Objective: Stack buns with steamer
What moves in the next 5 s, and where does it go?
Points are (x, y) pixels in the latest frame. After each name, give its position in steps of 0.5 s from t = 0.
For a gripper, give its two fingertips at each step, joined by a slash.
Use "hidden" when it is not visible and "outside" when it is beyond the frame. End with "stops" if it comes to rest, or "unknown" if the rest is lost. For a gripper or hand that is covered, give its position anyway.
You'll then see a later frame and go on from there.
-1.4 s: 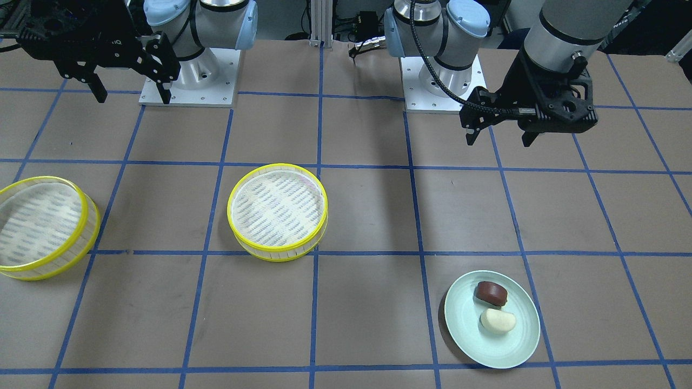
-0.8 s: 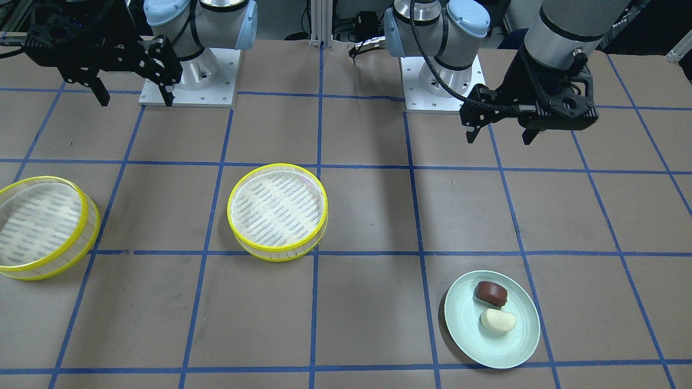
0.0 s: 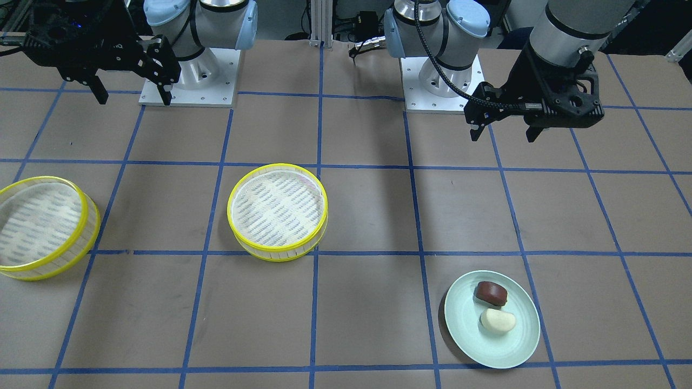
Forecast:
robot's left gripper: (525, 140)/(474, 139) (527, 155)/(476, 148) (530, 167)/(479, 161) (538, 182)/(486, 176) (553, 241)/(503, 235) (553, 302)/(505, 297) (533, 330)/(489, 325) (521, 331)/(480, 326) (507, 330)/(487, 328) (502, 328)/(496, 327) (452, 305)/(447, 305)
robot's right gripper: (167, 103)/(109, 102) (167, 102)/(110, 101) (167, 109)/(110, 109) (166, 121)/(109, 121) (165, 122)/(107, 121) (164, 122)/(106, 121) (163, 123)/(105, 122) (115, 130)/(59, 125) (43, 141)/outside outside outside

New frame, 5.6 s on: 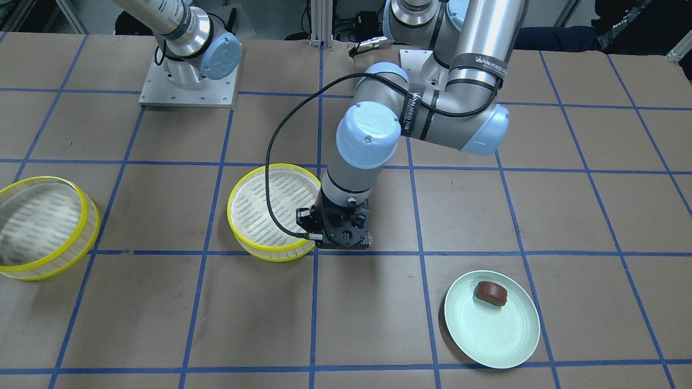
yellow-rimmed steamer tray: (42, 228) (37, 229) (33, 230) (59, 224) (111, 217) (179, 210) (247, 202) (266, 198) (275, 196) stops
robot's left gripper: (326, 241)/(322, 240) (298, 209)/(294, 209) (304, 211)/(294, 211) (324, 212)/(284, 210) (387, 238)/(344, 236) (467, 259)/(425, 252) (497, 281)/(456, 267) (513, 302)/(473, 281) (511, 307)/(478, 289) (505, 304)/(496, 299) (503, 309)/(497, 307)
robot's right gripper: outside outside outside outside (46, 210)/(41, 210) (142, 204)/(137, 204) (203, 188)/(199, 187) (223, 182)/(219, 182) (227, 185)/(223, 185) (228, 188)/(224, 187) (234, 191)/(214, 188)

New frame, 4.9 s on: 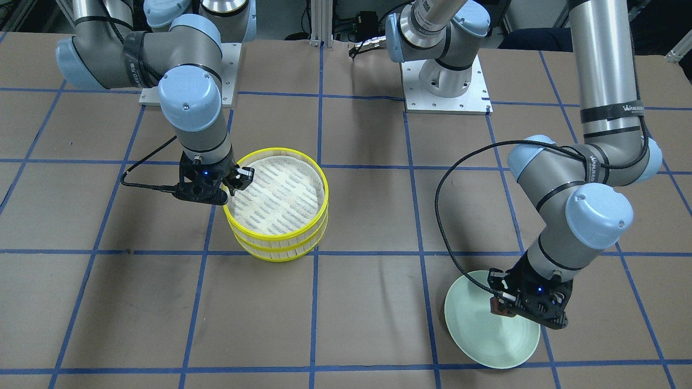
brown bun: (505, 305) (430, 267) (355, 229) (312, 206) (304, 200) (298, 194) stops
robot's left gripper: (506, 310)/(500, 307) (467, 284)/(462, 283) (367, 236)/(363, 235) (304, 199)/(300, 199) (308, 192)/(292, 191) (331, 187)/(288, 185) (378, 189)/(330, 188) (487, 178)/(434, 174) (532, 152)/(477, 150) (530, 143)/(476, 141) (528, 136)/(474, 134)
robot's right gripper: (230, 190)/(220, 188) (227, 181)/(181, 173) (192, 140)/(136, 130) (193, 130)/(137, 121) (195, 129)/(138, 121) (198, 126)/(141, 122) stops

